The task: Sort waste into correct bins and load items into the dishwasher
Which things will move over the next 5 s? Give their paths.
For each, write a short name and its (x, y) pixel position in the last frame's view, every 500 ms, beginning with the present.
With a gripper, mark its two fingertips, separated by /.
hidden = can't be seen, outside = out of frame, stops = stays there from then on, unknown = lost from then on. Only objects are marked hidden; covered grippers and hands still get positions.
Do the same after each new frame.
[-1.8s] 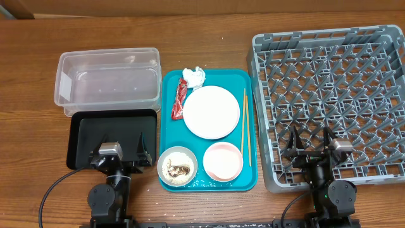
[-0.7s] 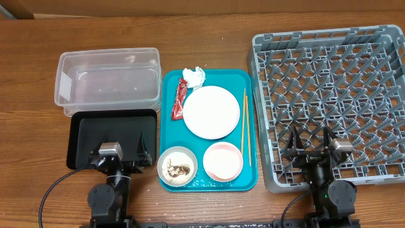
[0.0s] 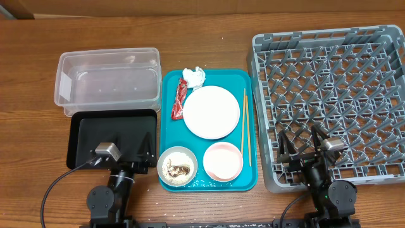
white cup: (224, 163) (224, 163) (224, 163) (224, 164) (222, 155) (219, 136) (212, 109) (212, 111) (214, 113) (231, 114) (268, 121)
robot's left gripper: (119, 134)/(148, 133) (128, 129)/(160, 138) (154, 120)/(179, 120) (196, 149)/(227, 162) (216, 155)/(217, 156) (201, 125)/(202, 125) (202, 107)/(202, 107) (204, 109)/(204, 109) (206, 111)/(206, 111) (205, 108)/(207, 113) (173, 114)/(194, 112)
robot's right gripper: (282, 131)/(312, 126) (284, 135)/(316, 129) (275, 116)/(307, 117) (277, 105)/(307, 114) (278, 107)/(308, 116) (278, 108)/(303, 116) (249, 114)/(260, 100) (216, 136)/(222, 116) (211, 132)/(217, 111) (214, 128)/(221, 112) (278, 124)/(300, 126)

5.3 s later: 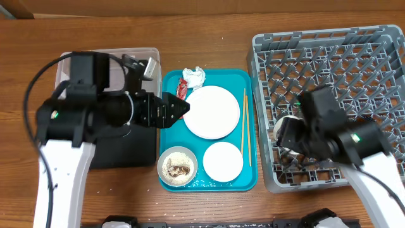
white cup: (289, 134) (292, 143) hidden hidden hidden hidden (282, 148) stops
small pink bowl: (223, 161) (223, 161) (223, 161) (223, 161) (223, 156) (223, 143) (271, 89) (354, 70) (370, 82) (352, 82) (337, 81)
robot's left gripper: (163, 103)/(189, 106) (151, 113)/(181, 117) (150, 113)/(180, 117) (120, 116)/(158, 115) (77, 134)/(120, 121) stops
robot's right gripper: (281, 136)/(304, 143) (287, 140)/(309, 148) (277, 137)/(310, 147) (228, 153)/(248, 146) (232, 163)/(248, 157) (248, 156)/(249, 156) (306, 98)/(306, 99) (377, 95)/(378, 95) (378, 100)/(378, 100) (362, 97)/(362, 97) (347, 99)/(358, 103)

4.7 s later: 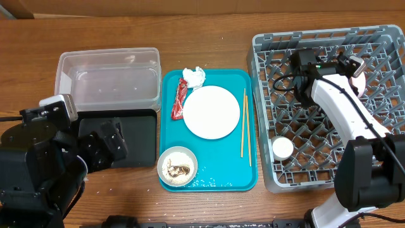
small pink bowl: (349, 82) (328, 80) (318, 89) (318, 89) (318, 89) (318, 89) (318, 89) hidden hidden hidden (318, 89)
pale pink plate: (211, 112) (211, 112) (211, 112) (211, 112) (211, 112) (241, 85) (270, 59) (305, 55) (325, 61) (319, 52) (340, 47)
robot's right gripper: (357, 96)/(357, 96) (326, 96)/(347, 103) (262, 97)/(283, 99) (223, 129)/(239, 133) (222, 132)/(232, 137) (232, 133)/(232, 133) (267, 88)/(267, 89) (365, 78)/(366, 78) (345, 85)/(345, 85) (343, 67)/(343, 67) (356, 58)/(356, 58)

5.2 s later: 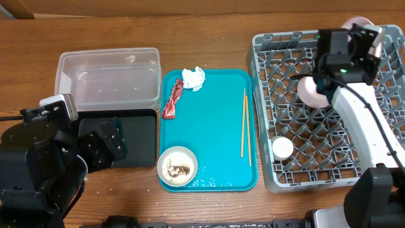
pale pink plate: (356, 47) (358, 59) (356, 69) (356, 75) (361, 71) stops
wooden chopstick: (243, 123) (243, 123) (243, 123) (243, 123) (243, 123) (243, 123) (243, 123) (241, 123) (244, 107) (256, 75) (260, 85)
robot's right gripper: (379, 65)/(379, 65) (403, 67)/(403, 67) (395, 77)/(395, 77) (356, 65)/(384, 65) (264, 88)/(290, 81) (229, 128)/(244, 127) (231, 134)/(246, 134) (237, 133)/(246, 133) (240, 133)/(241, 133) (270, 89)/(270, 89) (269, 98)/(283, 97)

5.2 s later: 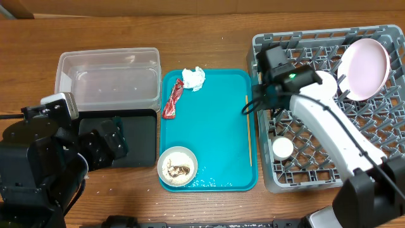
wooden chopstick: (249, 130) (249, 130) (247, 131) (241, 132) (242, 122) (256, 78) (267, 88) (273, 93) stops
robot's right gripper: (258, 102)/(272, 99) (238, 119)/(251, 117) (242, 129)/(252, 127) (236, 133)/(244, 131) (240, 132)/(240, 132) (271, 77)/(271, 77) (267, 95)/(282, 93) (247, 93)/(273, 84) (251, 114)/(286, 100) (322, 112)/(369, 112) (314, 128)/(353, 131)

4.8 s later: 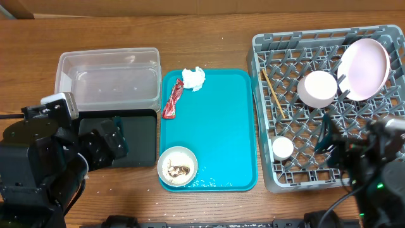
red wrapper: (173, 99) (173, 99) (173, 99) (173, 99) (173, 99) (173, 99) hidden hidden (181, 106) (151, 83) (131, 85)
robot's left gripper: (77, 133)/(120, 120) (77, 133)/(120, 120) (77, 133)/(120, 120) (77, 133)/(120, 120) (79, 126)/(120, 110) (130, 109)/(160, 97) (167, 101)/(191, 102) (170, 92)/(189, 95) (179, 102)/(179, 102) (133, 69)/(134, 69) (130, 58)/(148, 49)
robot's right gripper: (324, 117)/(366, 123) (301, 129)/(337, 129) (293, 127)/(325, 126) stops

